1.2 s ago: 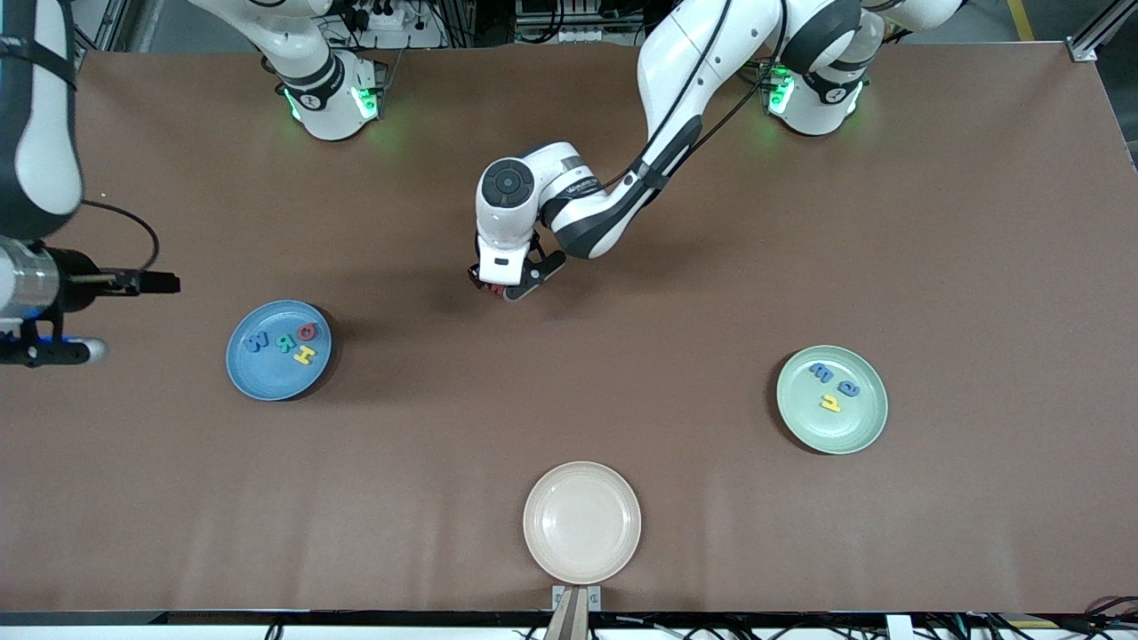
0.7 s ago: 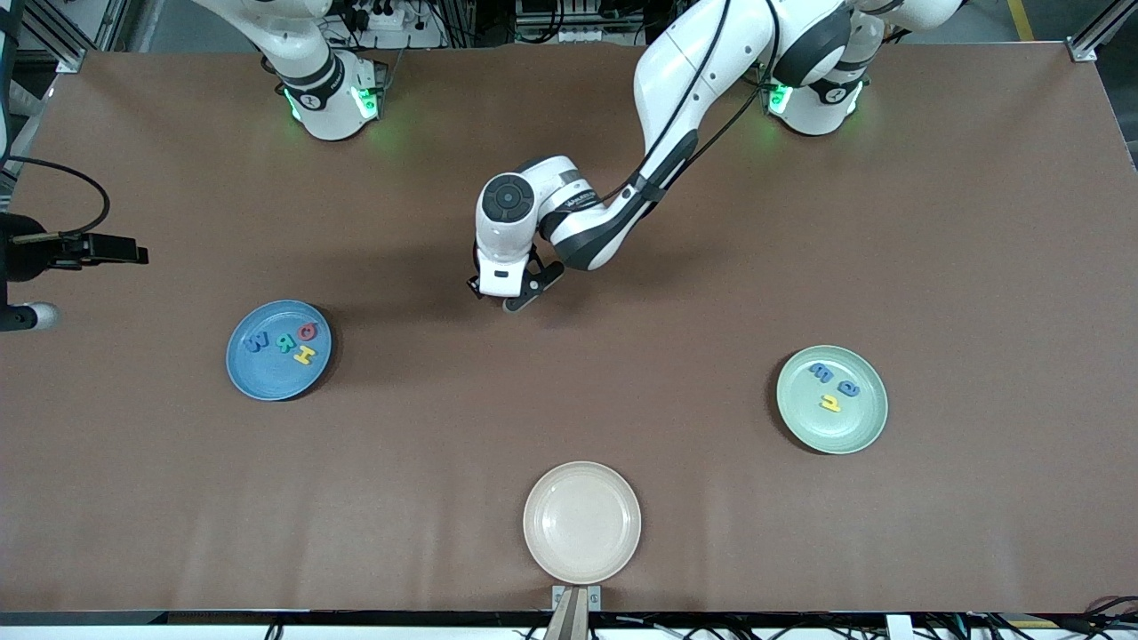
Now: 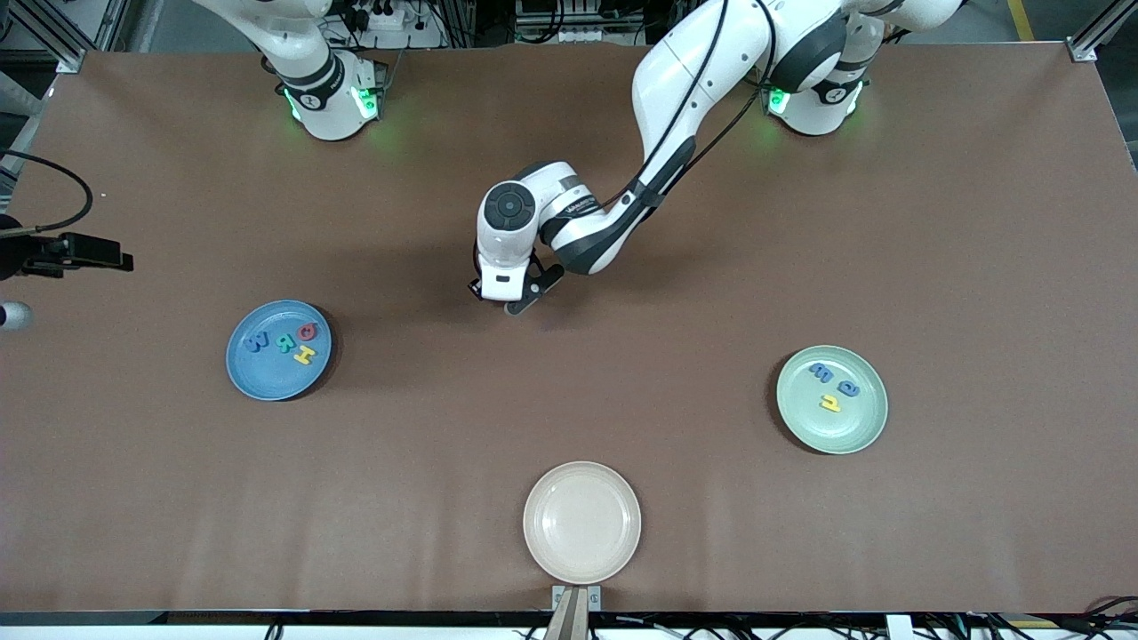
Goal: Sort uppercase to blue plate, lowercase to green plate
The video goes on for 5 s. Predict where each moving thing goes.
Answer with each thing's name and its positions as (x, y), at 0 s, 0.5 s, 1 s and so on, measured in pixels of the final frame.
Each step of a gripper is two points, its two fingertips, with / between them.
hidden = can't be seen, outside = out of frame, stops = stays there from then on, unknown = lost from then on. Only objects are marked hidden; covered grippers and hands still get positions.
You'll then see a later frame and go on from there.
robot's left gripper: (488, 293)/(510, 274) (487, 294)/(508, 276) (485, 295)/(505, 277) (487, 294)/(503, 278) (491, 290)/(502, 279) (493, 291)/(501, 282) (511, 312)/(521, 302) (618, 341)/(633, 334) (771, 354)/(788, 351) (839, 371)/(855, 369) (837, 397)/(854, 394)
robot's right gripper: (68, 272)/(132, 265) (114, 281)/(181, 268) (92, 265)/(163, 253) (92, 264)/(161, 253) (93, 264)/(163, 253) (86, 263)/(155, 253) (86, 263)/(155, 253) (82, 261)/(151, 252) stops

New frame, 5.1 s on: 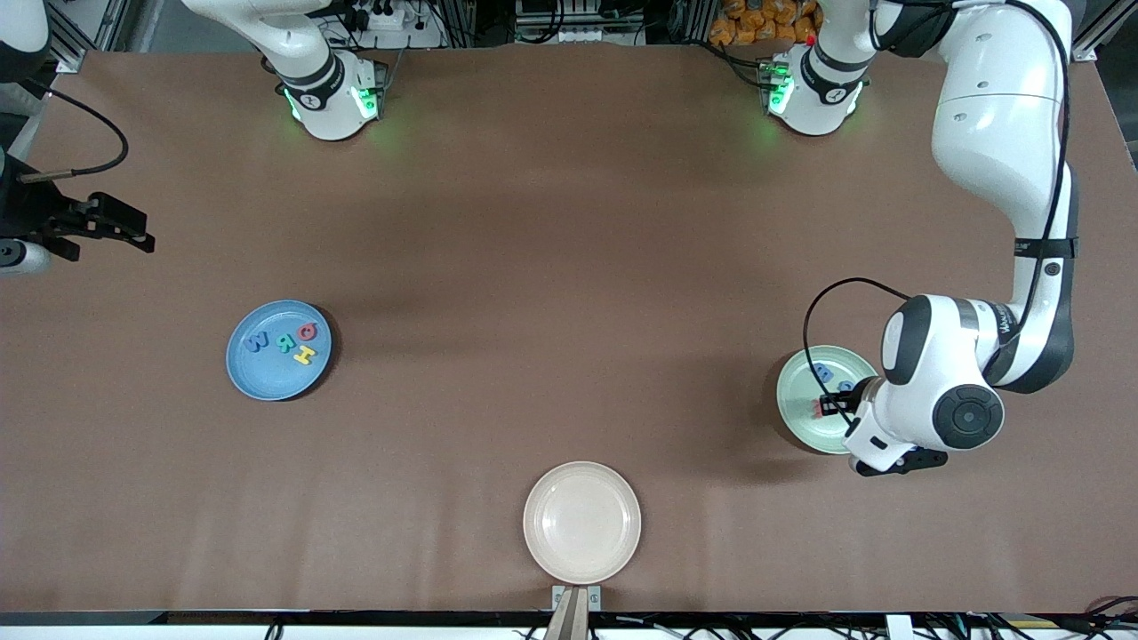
robot's left gripper: (833, 400)/(858, 396) (846, 397)/(906, 390) (883, 341)/(953, 336) (927, 284)/(1004, 277) (935, 235)/(1013, 228) (938, 218)/(1013, 210) (963, 219)/(1037, 208) (961, 218)/(1037, 210) (948, 225)/(1021, 218) stops

